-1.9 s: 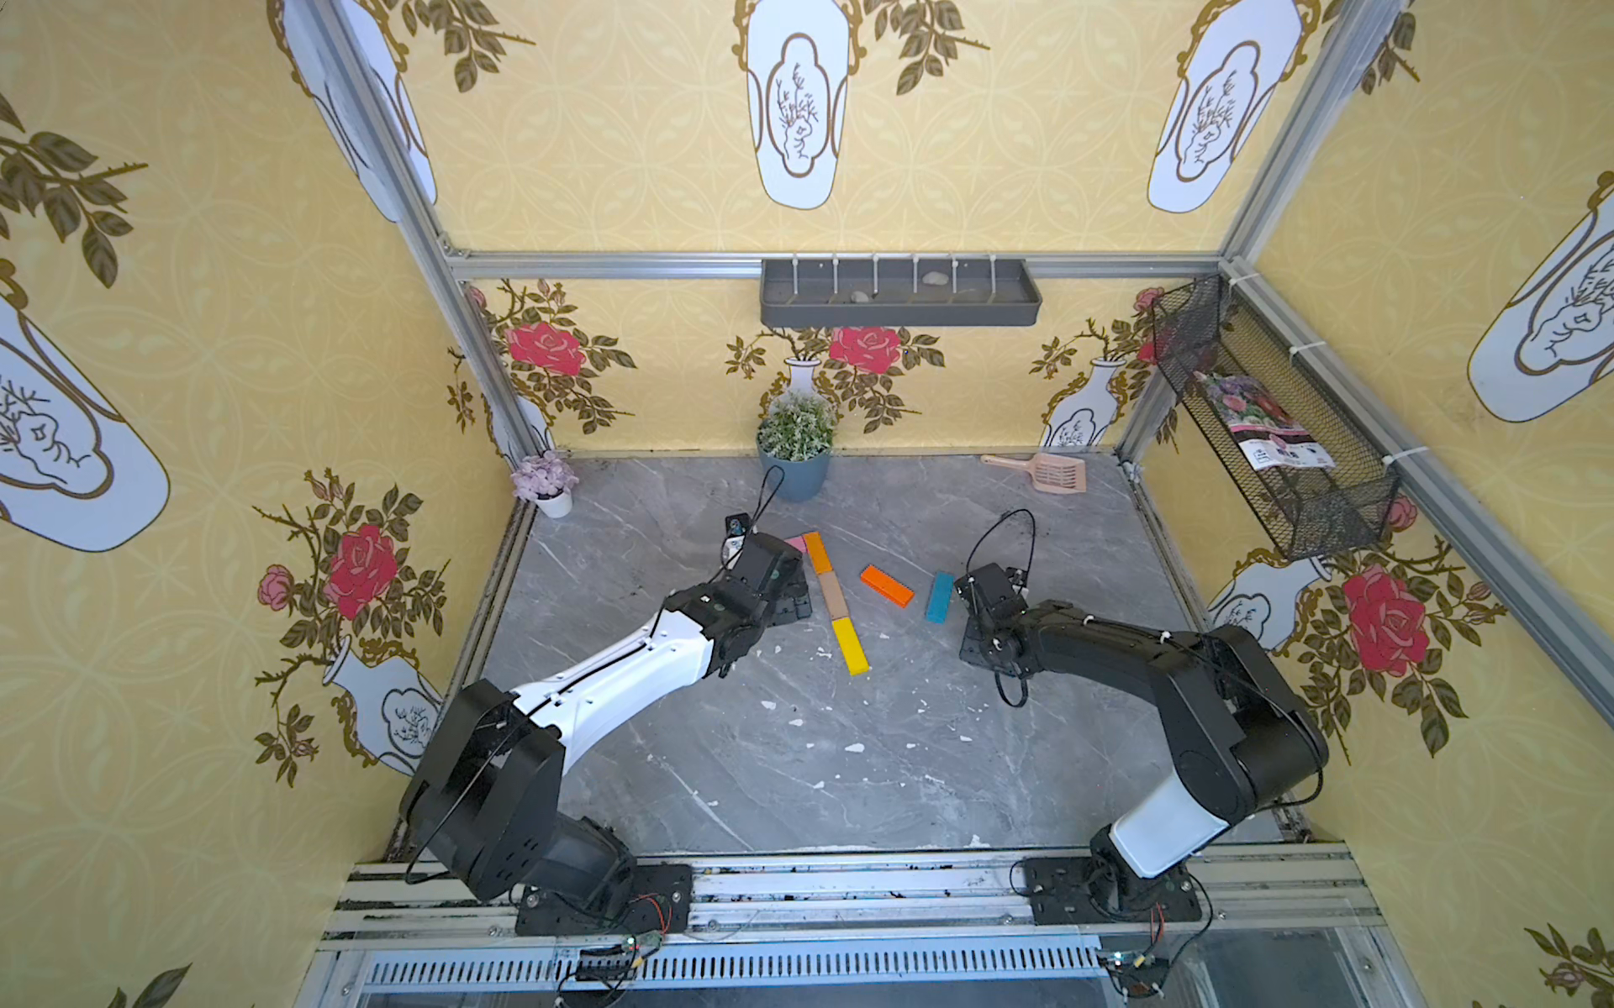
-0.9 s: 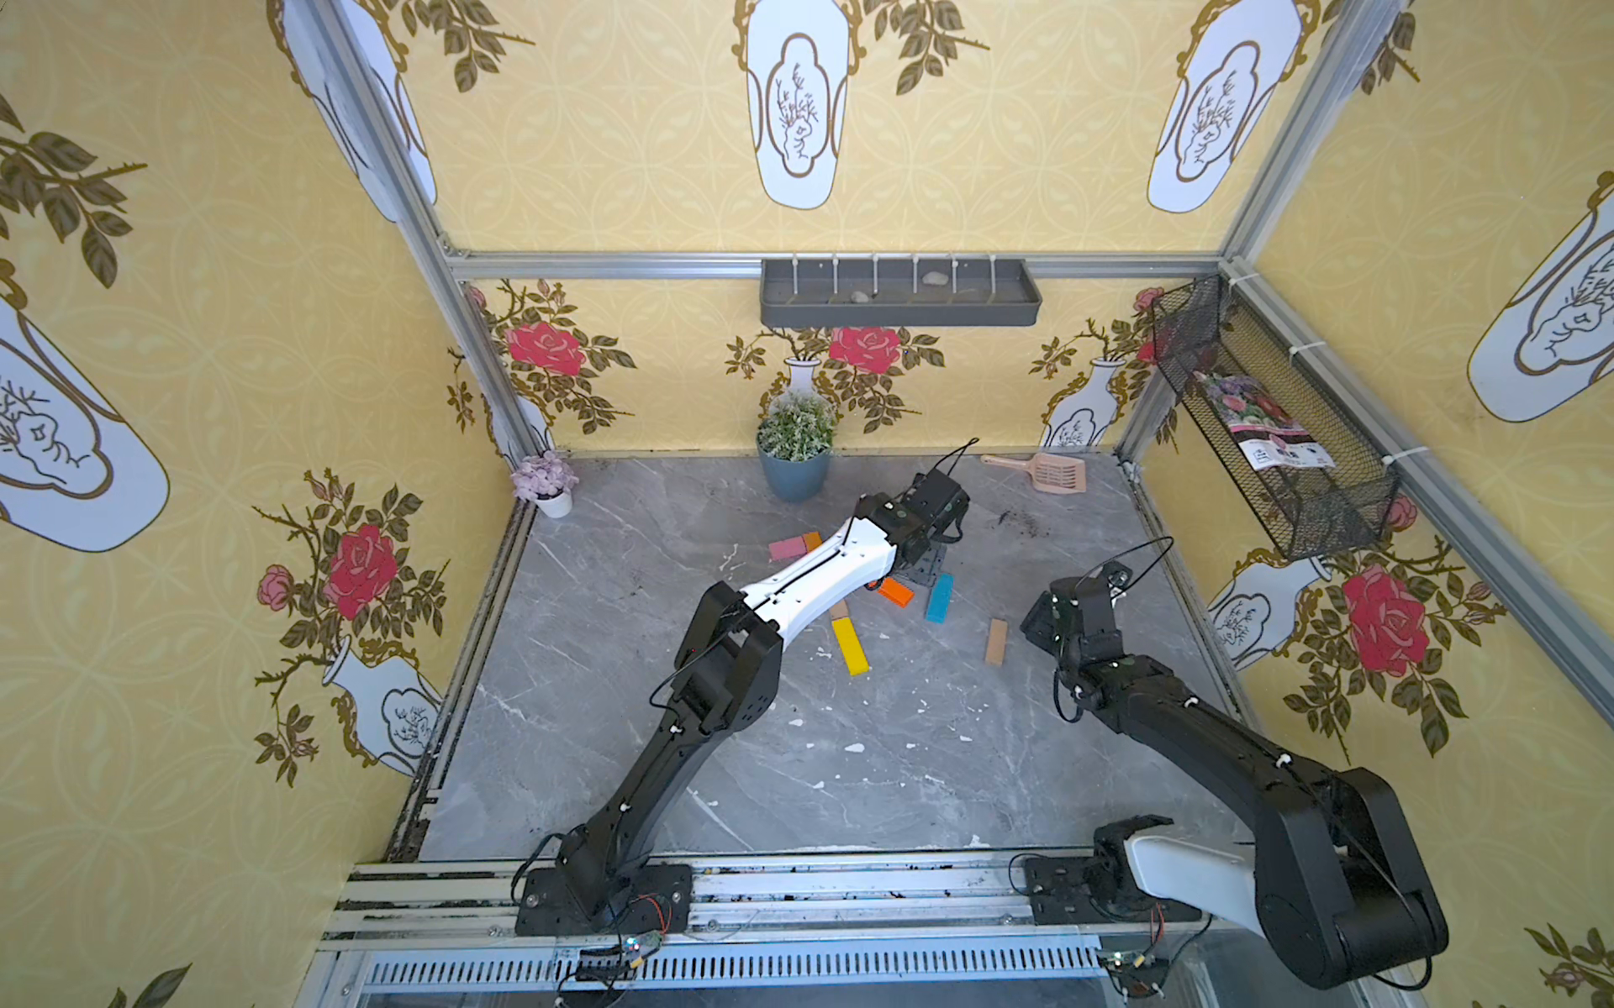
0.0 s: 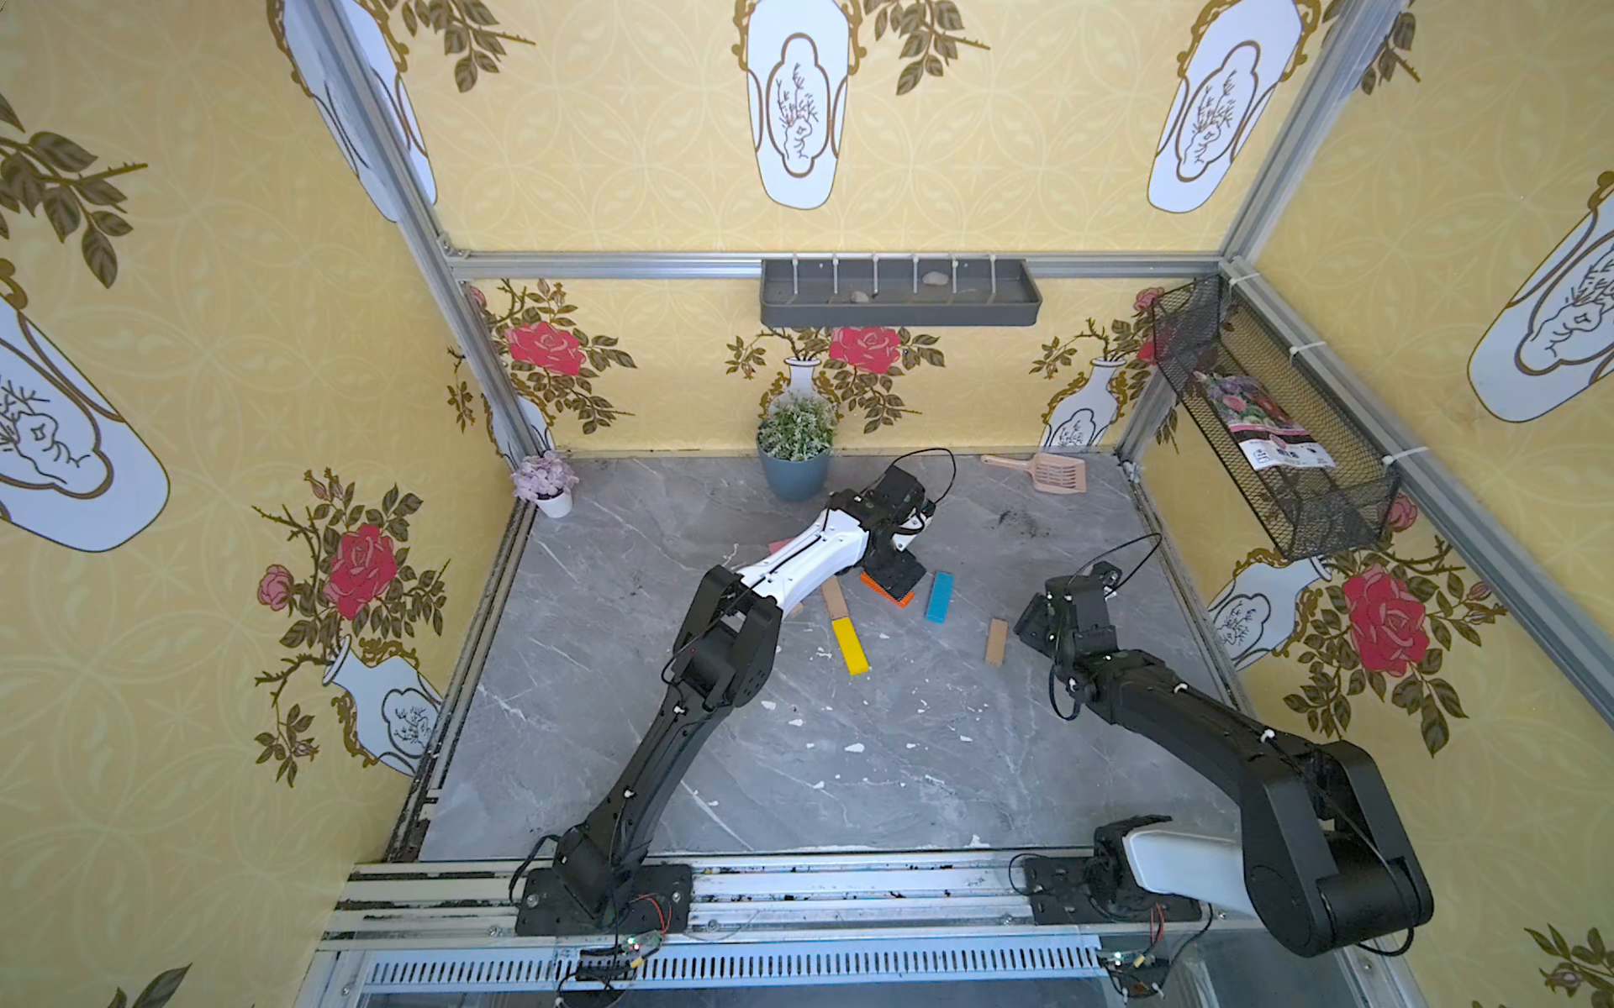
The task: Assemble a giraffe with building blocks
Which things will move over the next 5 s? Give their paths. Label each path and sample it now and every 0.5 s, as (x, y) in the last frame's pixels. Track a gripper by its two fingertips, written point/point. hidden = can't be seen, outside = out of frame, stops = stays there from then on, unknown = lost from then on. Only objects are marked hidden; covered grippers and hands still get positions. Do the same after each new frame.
orange block: (885, 585) (885, 585) (883, 588) (883, 597) hidden hidden hidden (905, 633) (900, 644) stops
left gripper: (888, 595)/(908, 580) (890, 597)/(903, 582) (892, 601)/(901, 582) (895, 610)/(900, 590) (899, 623)/(898, 603) (900, 640)/(895, 620) (902, 635)/(895, 615) (900, 646)/(892, 626) (895, 657)/(887, 636) stops

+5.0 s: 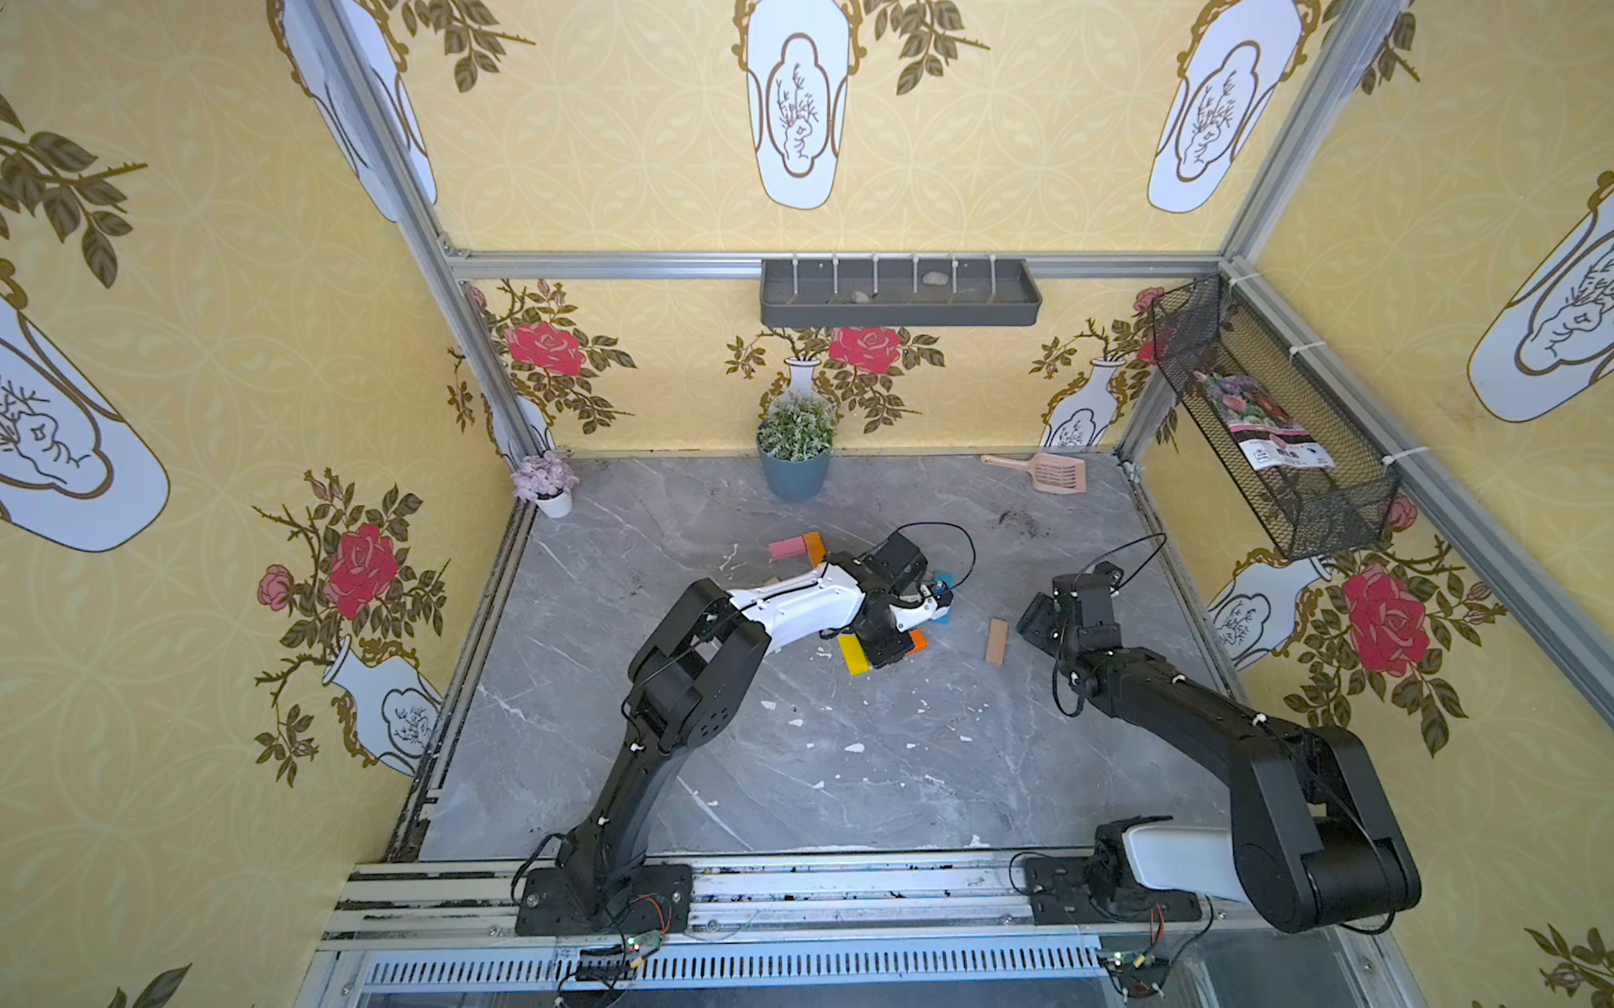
left gripper: (893, 660)/(885, 640) (903, 665)/(890, 638) (850, 600)/(840, 575) (759, 630)/(739, 615) (794, 633)/(782, 607) stops
right gripper: (1016, 627)/(1032, 602) (1016, 627)/(1032, 602) (1009, 630)/(1021, 605) (920, 630)/(918, 612) (910, 643)/(905, 627) (898, 630)/(893, 615) (895, 633)/(888, 620) (893, 636)/(885, 623) (899, 625)/(899, 615) (923, 581)/(954, 582) (927, 597)/(960, 604)

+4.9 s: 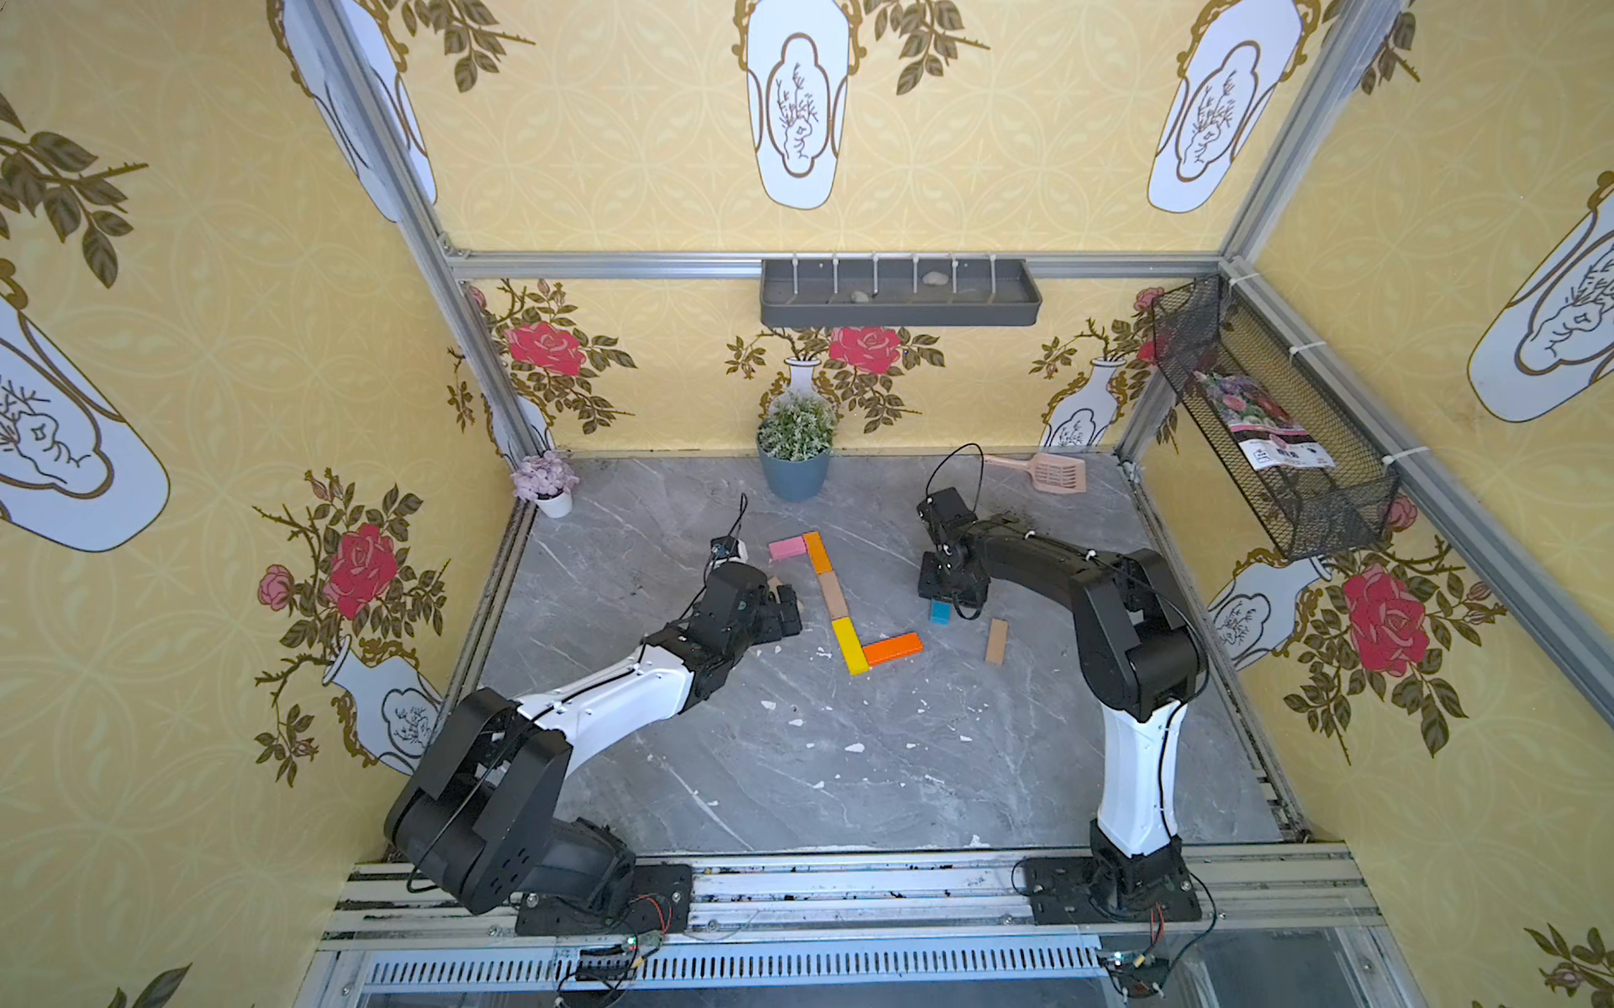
blue block: (941, 597) (949, 613) (955, 625) stops
left gripper: (799, 627)/(789, 602) (806, 634)/(798, 608) (812, 640)/(804, 612) (812, 640)/(804, 612) (812, 640)/(804, 612) (812, 640)/(804, 612) (812, 640)/(804, 612) (812, 640)/(804, 612) (812, 640)/(804, 612) (827, 644)/(819, 617) (830, 643)/(822, 615)
right gripper: (923, 595)/(958, 600) (941, 607)/(965, 619) (955, 618)/(970, 636) (953, 618)/(966, 638) (950, 619)/(961, 641) (946, 619)/(956, 643) (943, 617)/(953, 643) (941, 615)/(956, 650) (956, 560)/(971, 580) (937, 568)/(950, 580) (931, 577)/(943, 587)

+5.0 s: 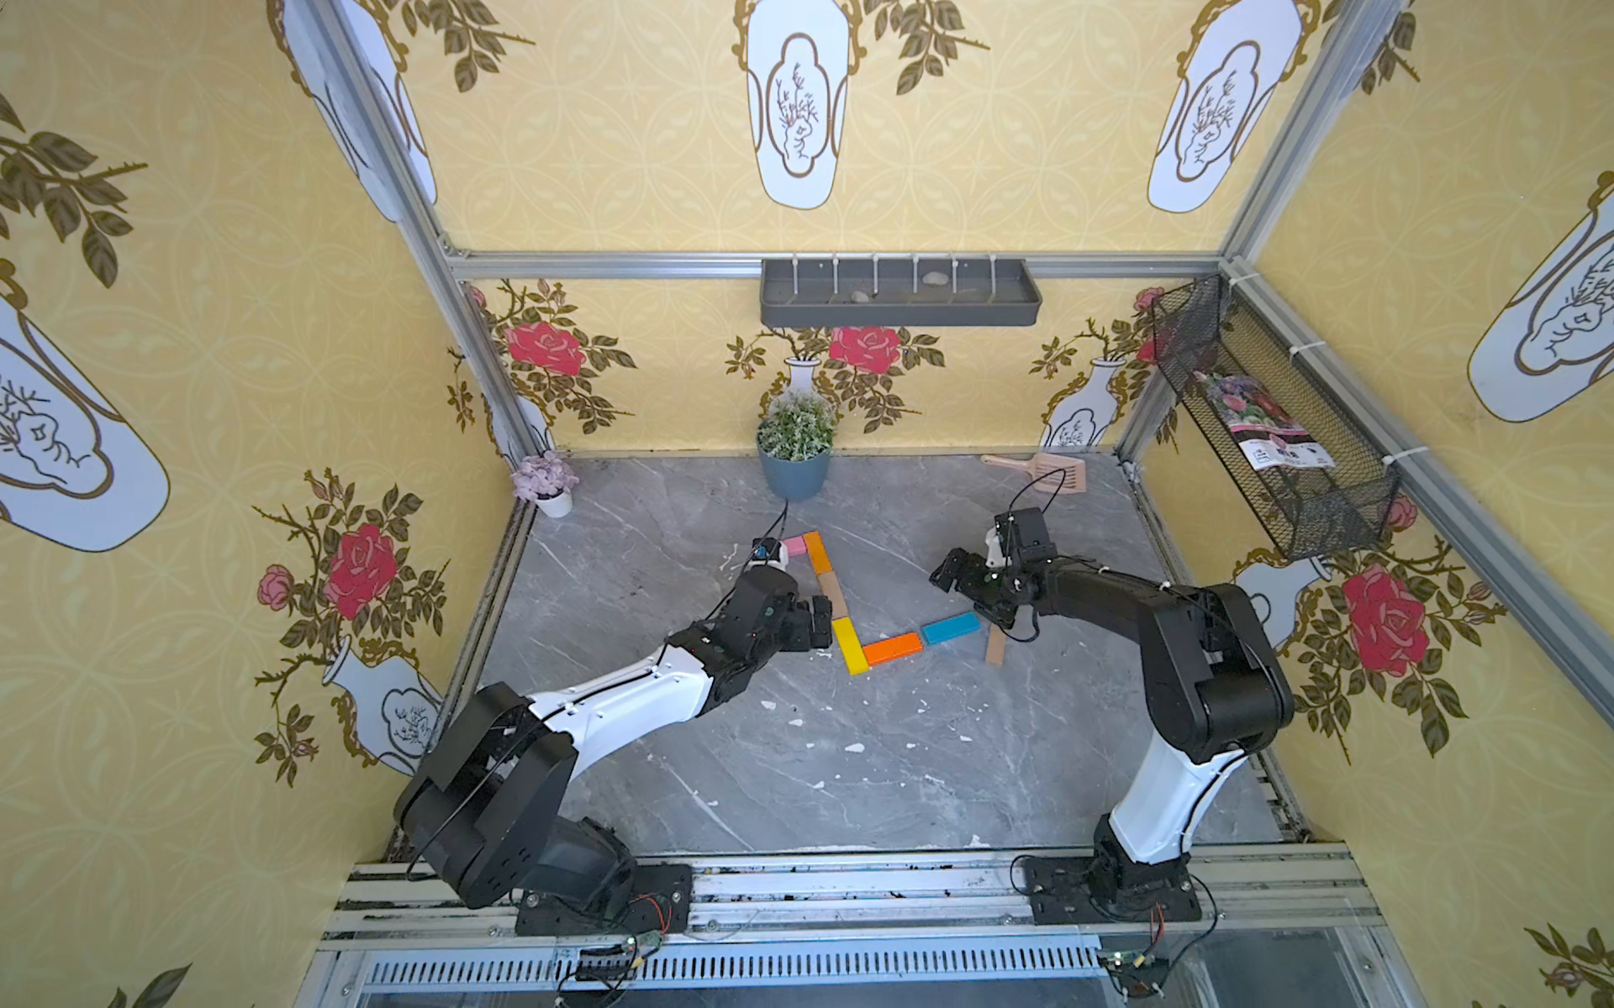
left gripper: (830, 643)/(822, 615) (830, 643)/(822, 615) (830, 643)/(822, 615) (819, 638)/(809, 612) (803, 619)/(783, 604) (804, 602)/(774, 608) (804, 596)/(774, 612) (800, 599)/(778, 612) (805, 636)/(783, 643) (847, 704)/(825, 701) (880, 742)/(857, 735)
right gripper: (931, 577)/(943, 587) (929, 583)/(942, 593) (926, 588)/(939, 598) (941, 587)/(954, 598) (983, 598)/(996, 612) (1004, 622)/(1019, 638) (1000, 622)/(1015, 638) (999, 620)/(1014, 636) (999, 620)/(1014, 635) (1017, 620)/(1032, 635) (1031, 622)/(1047, 637)

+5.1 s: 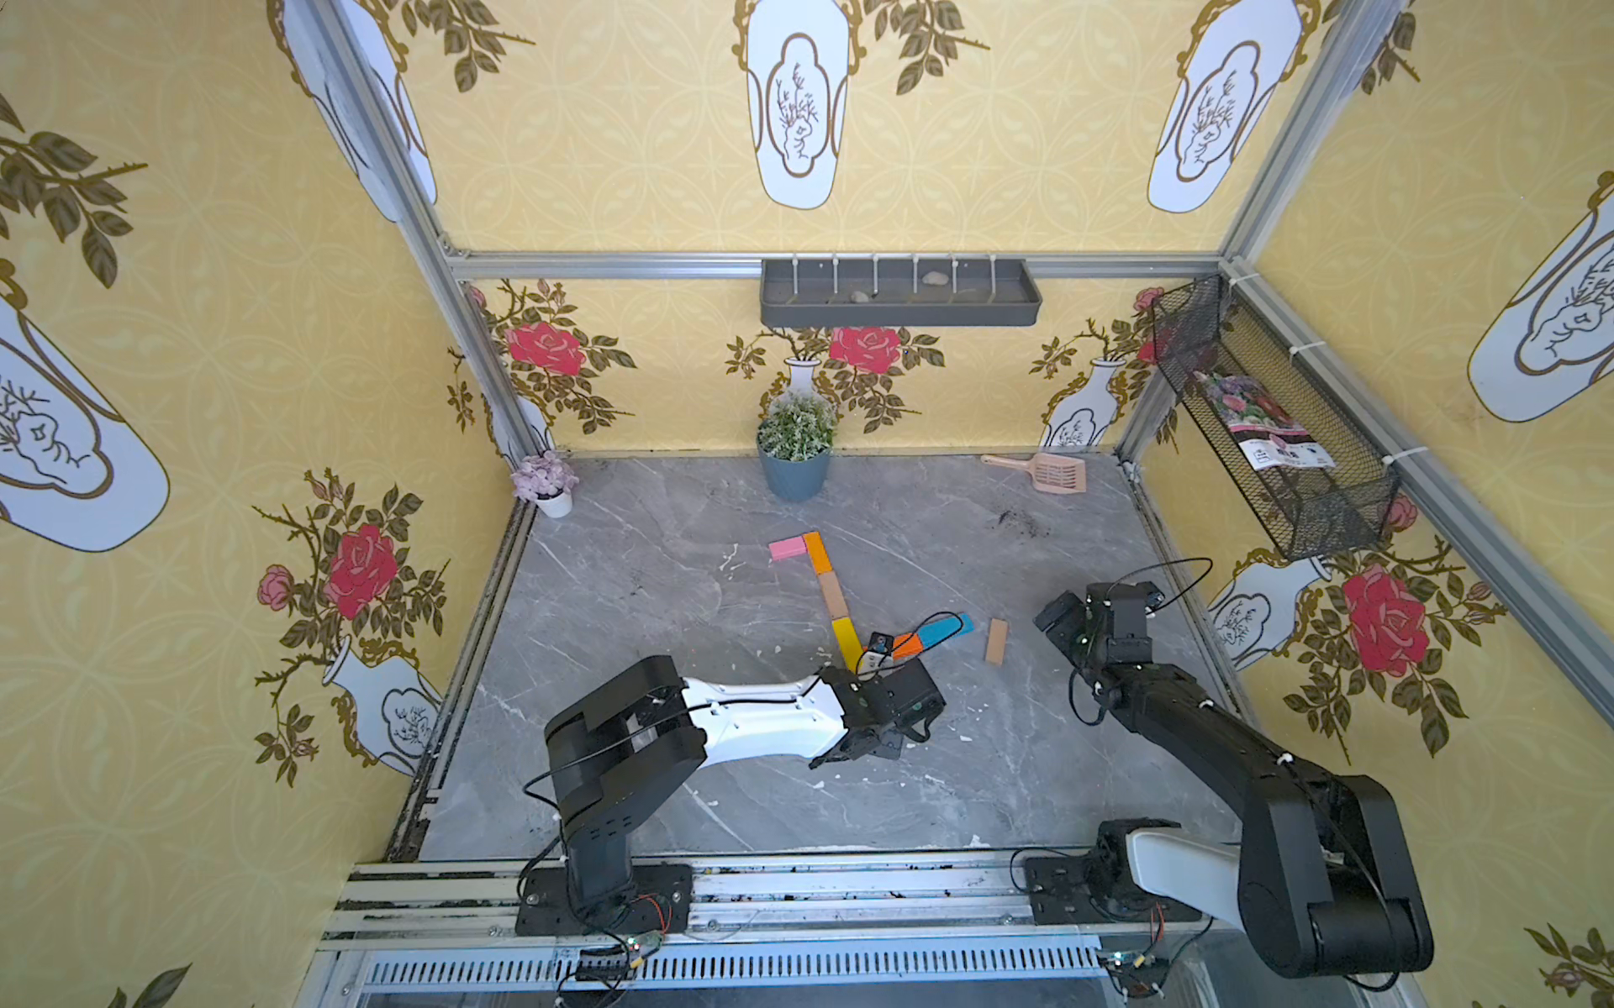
left gripper: (885, 748)/(863, 741) (878, 743)/(855, 736) (875, 723)/(852, 716) (873, 716)/(850, 711) (873, 713)/(850, 708) (875, 711)/(847, 706) (884, 705)/(849, 700) (856, 675)/(824, 668) (780, 635)/(756, 622) (754, 635)/(731, 622) (755, 633)/(732, 620)
right gripper: (1034, 622)/(1049, 638) (1039, 622)/(1054, 638) (1039, 622)/(1054, 638) (1039, 622)/(1054, 638) (1040, 622)/(1056, 638) (1042, 622)/(1057, 638) (1042, 621)/(1057, 637) (998, 628)/(1013, 646) (887, 659)/(901, 681) (793, 722)/(806, 739) (801, 746)/(814, 759)

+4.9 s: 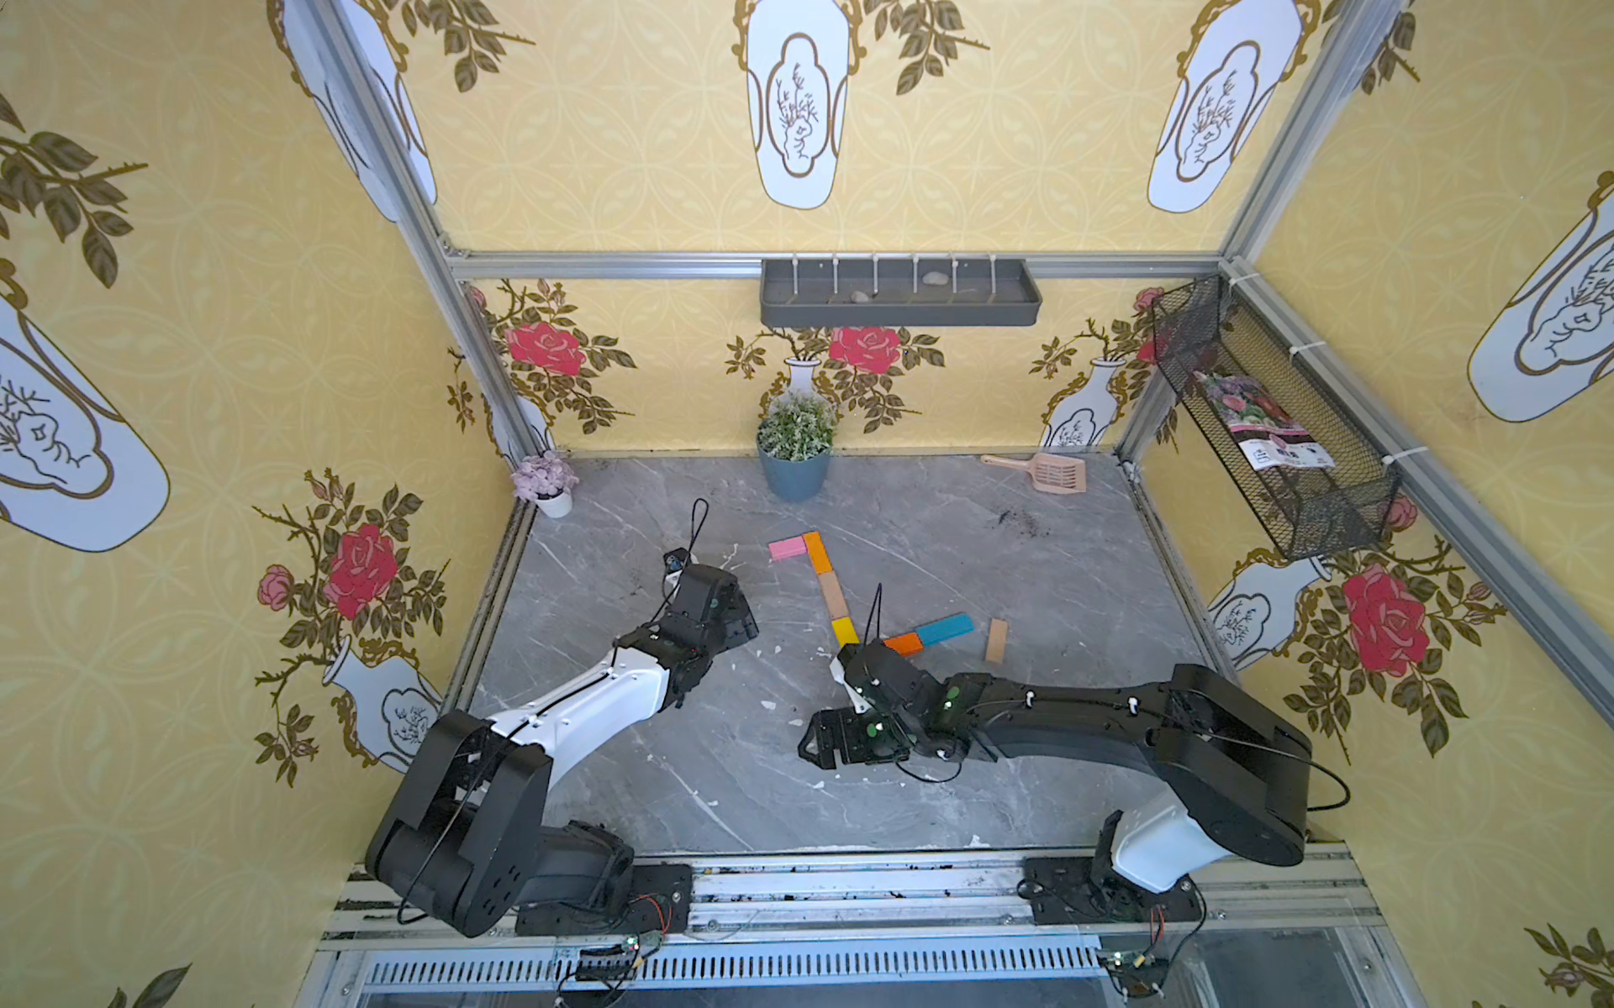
plain wooden block: (996, 640) (996, 640) (996, 640) (996, 640) (996, 640) hidden hidden hidden hidden (961, 683) hidden
right gripper: (799, 748)/(812, 761) (807, 736)/(820, 748) (803, 730)/(816, 742) (810, 723)/(822, 736) (833, 708)/(847, 722) (898, 682)/(920, 689) (963, 655)/(994, 657) (970, 657)/(1000, 657) (962, 667)/(988, 667) (952, 679)/(977, 679) (922, 696)/(946, 699)

